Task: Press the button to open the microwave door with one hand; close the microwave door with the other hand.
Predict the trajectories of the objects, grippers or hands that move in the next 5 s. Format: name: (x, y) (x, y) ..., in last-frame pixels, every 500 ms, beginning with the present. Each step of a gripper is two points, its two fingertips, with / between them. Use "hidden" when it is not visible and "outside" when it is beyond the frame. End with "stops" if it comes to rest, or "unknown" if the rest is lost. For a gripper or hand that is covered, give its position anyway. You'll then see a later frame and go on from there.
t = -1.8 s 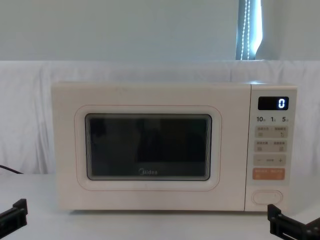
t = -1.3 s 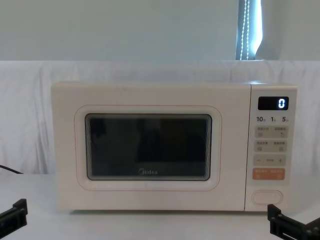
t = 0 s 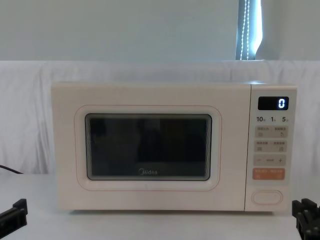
right gripper: (296, 208)/(305, 206) (298, 208)/(303, 206) (290, 205)/(294, 205) (276, 205)/(281, 205) (270, 203)/(274, 203) (271, 200)/(276, 200) (270, 199)/(275, 199) (271, 200)/(276, 200) (270, 198)/(276, 198) (270, 197)/(275, 197) (268, 196)/(273, 196)

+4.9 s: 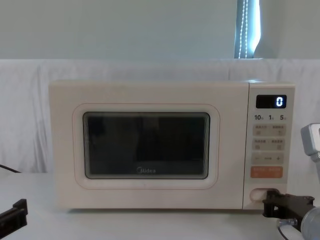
cream microwave door: (149, 145) (147, 145) (147, 145) (148, 145) (149, 145) (149, 145) (141, 157) (126, 168) (95, 173) (90, 173) (90, 173)
right gripper: (269, 196)/(274, 196) (266, 196)/(271, 196) (264, 194)/(269, 194) (263, 195)/(269, 195) (263, 195)/(269, 195) (263, 195)/(269, 195) (261, 195)/(266, 195) (262, 195)/(267, 195) (271, 197)/(276, 197) (277, 200)/(282, 200) (290, 205)/(295, 205)

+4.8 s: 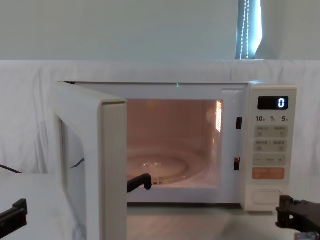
left gripper: (23, 206)/(0, 209) (23, 206)/(0, 209) (23, 206)/(0, 209) (23, 206)/(0, 209) (23, 206)/(0, 209) (22, 205)/(0, 209) outside outside outside (0, 186)/(0, 186) (13, 140)/(6, 140)
right gripper: (282, 202)/(287, 202) (301, 211)/(306, 211) (301, 211)/(310, 210) (294, 211)/(316, 209) (285, 211)/(319, 209) (281, 212)/(319, 209) stops

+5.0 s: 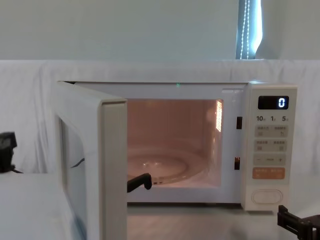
cream microwave door: (90, 173) (90, 173) (109, 170) (127, 168) (144, 164) (152, 159) (153, 156) (153, 153) (153, 151) (152, 149) (152, 148)
left gripper: (13, 140)/(6, 140) (38, 113)/(33, 113) (69, 113)/(63, 113) (100, 113)/(94, 112) (124, 109)/(118, 108) (142, 103)/(136, 103) (149, 100)/(143, 99) (152, 98)/(147, 97) (158, 97)/(153, 97) (164, 98)/(159, 98) (169, 99)/(164, 98)

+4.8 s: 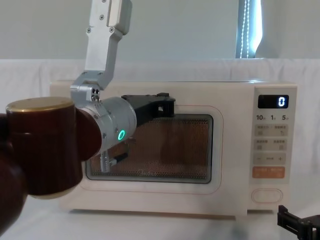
left gripper: (167, 99)/(162, 98) (171, 99)/(165, 98) (174, 99)/(168, 98) (175, 99)/(170, 98) (175, 99)/(170, 98) (176, 98)/(171, 98) (173, 102)/(167, 101) (154, 122)/(147, 121) (107, 166)/(101, 166) (77, 193)/(70, 193) (75, 194)/(70, 194)

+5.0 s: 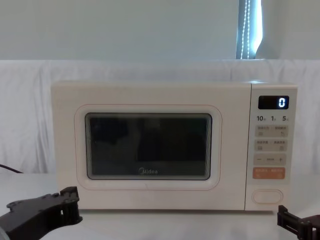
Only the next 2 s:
left gripper: (75, 194)/(70, 194) (87, 192)/(63, 194) (98, 191)/(56, 194) (102, 190)/(51, 194) (102, 190)/(51, 194)

